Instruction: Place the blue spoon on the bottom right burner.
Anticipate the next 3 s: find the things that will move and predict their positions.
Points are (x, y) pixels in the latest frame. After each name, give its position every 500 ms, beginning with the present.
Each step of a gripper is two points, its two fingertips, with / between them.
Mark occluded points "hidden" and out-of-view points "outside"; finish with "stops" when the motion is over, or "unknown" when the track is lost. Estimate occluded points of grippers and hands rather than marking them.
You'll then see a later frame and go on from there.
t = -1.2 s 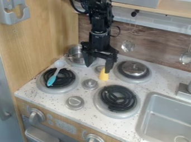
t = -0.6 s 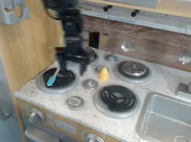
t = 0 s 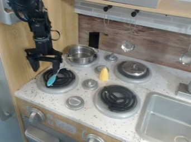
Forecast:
blue-handled spoon: (56, 73) (56, 73) (55, 73) (67, 70) (87, 65) (107, 78) (118, 86)
black robot gripper: (36, 71)/(55, 75) (40, 79)/(58, 81) (42, 84)/(57, 86) (55, 81)/(65, 83) (75, 76)/(84, 78) (94, 90)/(103, 92) (105, 98)/(115, 100)

